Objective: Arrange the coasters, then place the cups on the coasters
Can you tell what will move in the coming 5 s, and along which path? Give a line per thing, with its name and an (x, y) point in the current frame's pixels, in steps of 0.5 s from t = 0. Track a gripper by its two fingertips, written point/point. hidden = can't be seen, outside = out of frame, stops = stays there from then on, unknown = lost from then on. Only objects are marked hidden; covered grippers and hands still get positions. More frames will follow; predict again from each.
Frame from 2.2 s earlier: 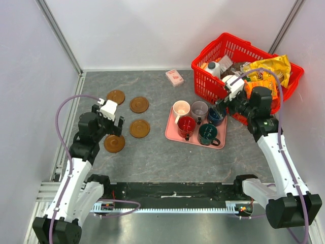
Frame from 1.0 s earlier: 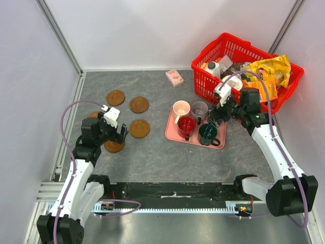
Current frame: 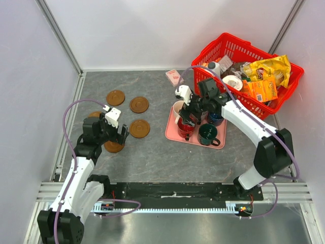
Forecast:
robot's left gripper: (114, 124)/(128, 132) (114, 125)/(128, 133) (114, 125)/(128, 133) (113, 125)/(127, 132) (113, 125)/(127, 133) (113, 126)/(127, 133) (112, 126)/(127, 133) (113, 126)/(127, 133) (143, 118)/(153, 131) (172, 118)/(181, 131) (170, 121)/(181, 132)
robot's right gripper: (183, 123)/(188, 108) (186, 130)/(191, 116) (193, 137)/(195, 121) (188, 141)/(188, 124) (182, 139)/(183, 122) (191, 138)/(190, 120) (186, 137)/(187, 120) (181, 134)/(184, 117) (203, 127)/(213, 110) (214, 118)/(228, 105) (217, 115)/(232, 103)

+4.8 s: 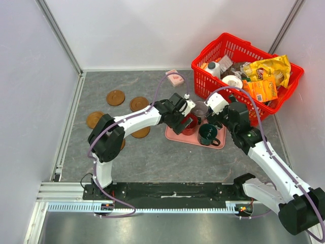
red mug: (189, 125) (189, 125) (190, 125) (190, 126) (183, 112) (141, 96) (118, 98) stops
robot's left gripper: (171, 120)/(181, 131) (173, 124)/(182, 134) (177, 126)/(183, 134) (180, 130)/(181, 132) (173, 120)/(174, 121) (135, 105)/(136, 106) (114, 107)/(116, 108) (114, 107)/(115, 107) (113, 105)/(115, 105) (113, 105)/(115, 106) (114, 107)/(116, 108)

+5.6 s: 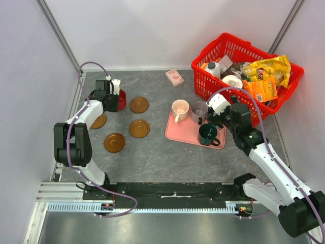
red mug: (118, 100) (117, 98) (116, 94) stops
robot's left gripper: (115, 108)/(117, 108) (114, 107)/(116, 107) (112, 103)/(114, 103) (112, 96)/(114, 96) (111, 99)/(113, 99) (112, 101)/(114, 100) (112, 101)/(114, 100) (112, 101)/(114, 101) (111, 101)/(116, 100) (108, 102)/(119, 101) (104, 98)/(118, 97)

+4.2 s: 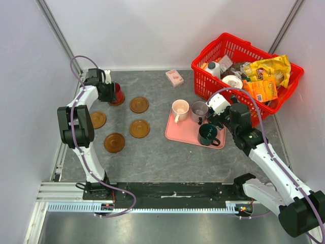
dark green mug: (208, 135) (208, 135) (208, 135) (208, 135) (209, 135) (210, 135) (211, 136) (211, 136) (207, 134) (198, 132) (189, 130)
robot's left gripper: (110, 101)/(117, 100) (106, 101)/(120, 101) (100, 92)/(116, 92) (104, 116)/(120, 121) (107, 120)/(123, 127) (108, 120)/(123, 127) (107, 120)/(123, 127) stops
robot's right gripper: (218, 116)/(233, 104) (218, 116)/(233, 104) (218, 116)/(233, 104) (216, 119)/(230, 106) (212, 140)/(220, 124) (212, 142)/(220, 126) (213, 140)/(221, 124) (218, 156)/(223, 139) (214, 155)/(218, 142) (206, 148)/(210, 139) (190, 146)/(194, 135)

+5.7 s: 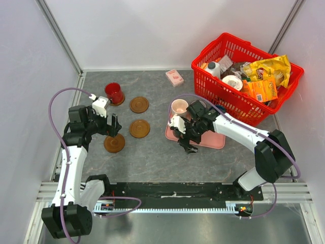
dark green mug: (182, 129) (181, 128) (177, 128) (177, 128) (177, 128) (180, 127) (183, 126) (184, 124) (181, 122) (174, 114) (159, 103)
robot's left gripper: (105, 120)/(121, 126) (106, 120)/(121, 126) (106, 120)/(121, 126) (118, 119)/(132, 128) (156, 118)/(164, 132) (164, 127)/(172, 139) (168, 129)/(175, 139) (173, 133)/(174, 135) (168, 135)/(169, 136) (163, 123)/(164, 125) (148, 116)/(150, 117)
robot's right gripper: (186, 153)/(188, 138) (190, 155)/(191, 140) (175, 153)/(174, 138) (191, 143)/(192, 124) (225, 119)/(241, 108) (228, 116)/(246, 107) stops

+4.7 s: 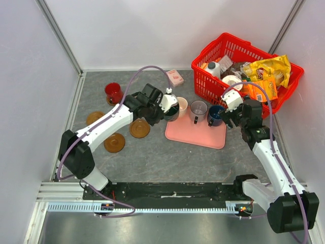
dark green mug: (171, 111) (153, 99) (147, 95) (145, 94) (145, 95) (146, 95) (146, 96) stops
robot's left gripper: (157, 120)/(158, 122) (142, 111)/(143, 112) (136, 107)/(138, 109) (135, 106)/(137, 108) (136, 107)/(138, 108) (136, 107)/(138, 108) (137, 108)/(138, 110) stops

